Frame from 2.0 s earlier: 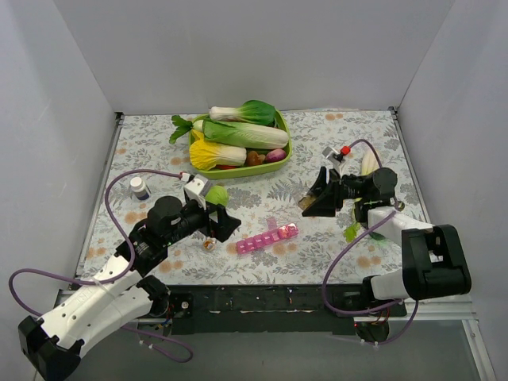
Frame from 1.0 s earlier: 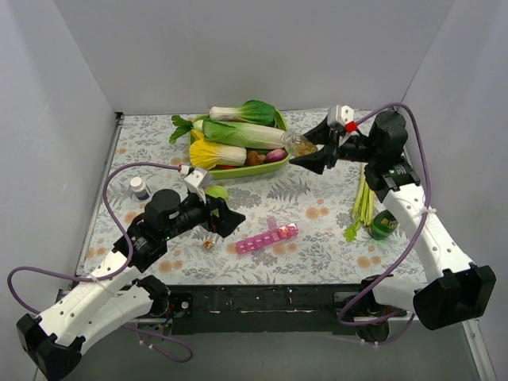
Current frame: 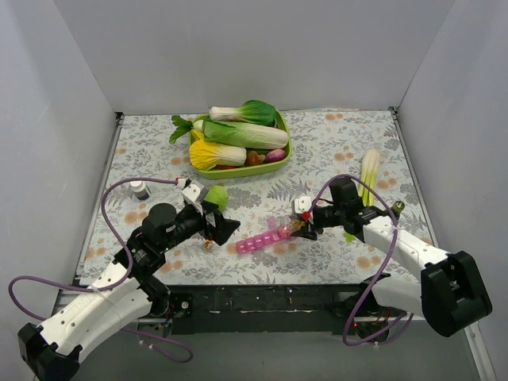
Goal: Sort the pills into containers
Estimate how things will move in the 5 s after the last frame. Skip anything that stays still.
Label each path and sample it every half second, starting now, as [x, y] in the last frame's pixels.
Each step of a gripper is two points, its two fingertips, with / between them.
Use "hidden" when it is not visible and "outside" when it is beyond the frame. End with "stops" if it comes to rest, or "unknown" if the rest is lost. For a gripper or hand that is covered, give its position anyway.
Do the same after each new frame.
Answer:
clear bottle of yellow pills: [292, 225] [292, 227] [291, 226] [288, 225] [285, 223] [283, 221] [280, 220] [279, 220] [276, 222] stops

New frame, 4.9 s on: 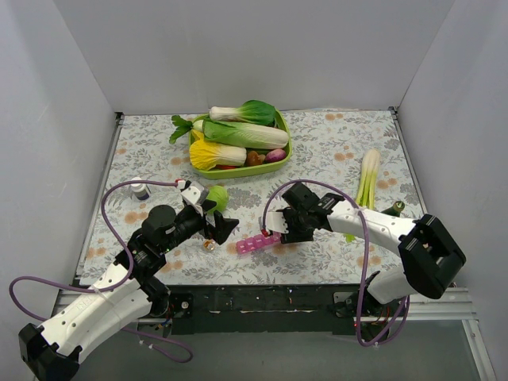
clear bottle of yellow pills: [273, 223] [272, 224] [271, 224] [273, 222] [283, 215] [282, 214] [281, 203] [296, 191] [301, 199] stops
robot's left gripper: [216, 202]/[239, 219] [217, 203]/[239, 220] [217, 203]/[239, 220] [217, 203]/[239, 220] [217, 203]/[239, 220] [215, 218]/[237, 221] [205, 237]/[229, 226] [200, 248]/[225, 235] [197, 252]/[223, 242] [199, 249]/[217, 244] [202, 245]/[214, 243]
robot's right gripper: [297, 238]/[294, 223] [297, 238]/[293, 223] [297, 238]/[294, 223] [295, 237]/[292, 222] [296, 235]/[295, 220] [281, 226]/[279, 209] [278, 216]/[271, 198] [292, 209]/[286, 192] [295, 215]/[289, 196] stops

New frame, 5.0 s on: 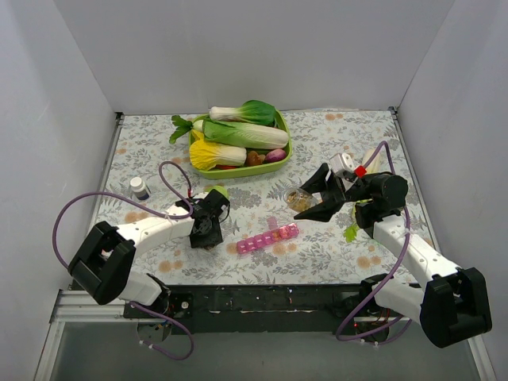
clear bottle of yellow pills: [300, 200] [297, 196] [296, 197] [296, 201] [293, 204] [290, 207] [290, 208] [289, 210] [285, 218] [281, 219] [283, 211]
robot's left gripper: [202, 245]/[214, 243] [214, 240]/[225, 238] [247, 228]/[254, 227] [265, 217]/[270, 214] [270, 208]/[275, 204] [271, 204]/[276, 199] [272, 207]/[277, 201] [276, 208]/[281, 203] [274, 212]/[279, 214] [267, 194]/[279, 204] [255, 196]/[269, 193]
robot's right gripper: [294, 214]/[289, 195] [293, 216]/[288, 198] [291, 214]/[289, 196] [293, 213]/[293, 196] [289, 218]/[289, 201] [286, 218]/[287, 200] [287, 219]/[287, 202] [287, 222]/[288, 206] [281, 234]/[280, 221] [280, 234]/[276, 220] [280, 225]/[279, 209]

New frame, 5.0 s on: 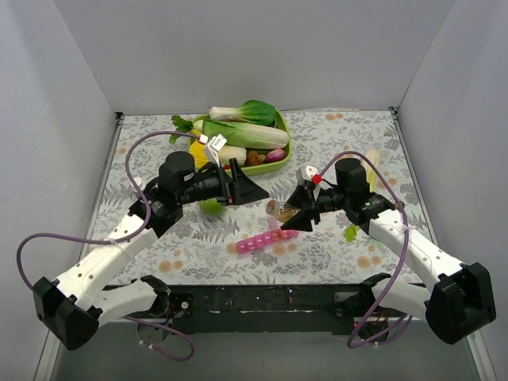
clear bottle of yellow pills: [283, 211] [286, 211] [286, 212] [284, 220] [282, 220] [283, 213] [283, 214] [284, 216] [283, 225] [279, 225] [280, 211]
small gold bottle cap: [272, 207] [275, 209] [276, 209] [274, 213] [273, 214] [272, 209] [272, 210] [272, 213] [273, 220] [268, 221] [268, 210]
robot's left gripper: [255, 194]/[268, 193] [263, 213]/[279, 205] [273, 210]/[280, 207] [274, 214]/[277, 222] [260, 191]/[268, 214] [255, 212]/[270, 199] [267, 217]/[281, 201] [274, 212]/[280, 205] [273, 221]/[276, 227] [260, 200]/[266, 227] [253, 220]/[269, 205]
robot's right gripper: [280, 225]/[279, 210] [281, 224]/[281, 208] [282, 224]/[282, 209] [281, 236]/[277, 224] [281, 237]/[276, 224] [282, 227]/[281, 211] [282, 227]/[283, 211] [282, 227]/[282, 211] [279, 239]/[276, 225] [278, 238]/[275, 225] [278, 225]/[278, 209]

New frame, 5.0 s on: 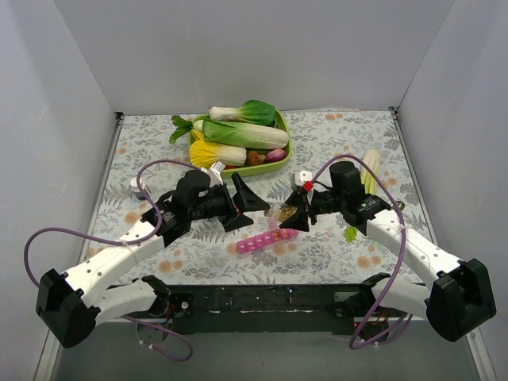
clear bottle of yellow pills: [280, 211] [280, 212] [281, 212] [279, 215] [278, 215] [278, 216] [279, 217] [279, 218] [266, 217] [216, 208] [163, 200]
robot's left gripper: [253, 221]/[269, 205] [261, 216]/[274, 199] [269, 213]/[274, 205] [269, 215]/[274, 213] [267, 204]/[274, 231] [266, 209]/[276, 228] [268, 211]/[278, 223] [271, 213]/[276, 219] [260, 214]/[266, 218] [200, 207]/[211, 205] [145, 198]/[155, 191]
robot's right gripper: [278, 225]/[278, 209] [278, 225]/[278, 208] [279, 225]/[279, 209] [278, 227]/[277, 211] [276, 232]/[273, 219] [276, 232]/[273, 219] [276, 232]/[273, 219] [276, 233]/[273, 219] [277, 238]/[272, 216] [283, 227]/[284, 202] [289, 222]/[293, 198]

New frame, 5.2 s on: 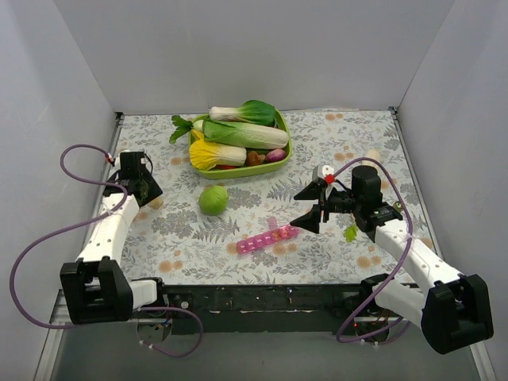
clear bottle of yellow pills: [153, 201] [143, 206] [145, 202] [195, 191] [280, 176] [299, 178] stops
robot's left gripper: [143, 200]/[153, 193] [132, 204]/[141, 197] [136, 201]/[145, 193] [185, 188]/[195, 184] [281, 165]/[291, 166] [291, 171]/[301, 174] [293, 169]/[312, 177] [286, 165]/[310, 175] [246, 205]/[259, 232] [250, 233]/[254, 261] [249, 236]/[253, 254]
robot's right gripper: [290, 221]/[294, 197] [291, 219]/[295, 196] [292, 219]/[296, 196] [295, 217]/[300, 193] [330, 182]/[348, 164] [336, 181]/[355, 165] [335, 184]/[353, 168] [332, 192]/[347, 173] [305, 234]/[299, 206] [292, 235]/[285, 210] [289, 235]/[283, 212]

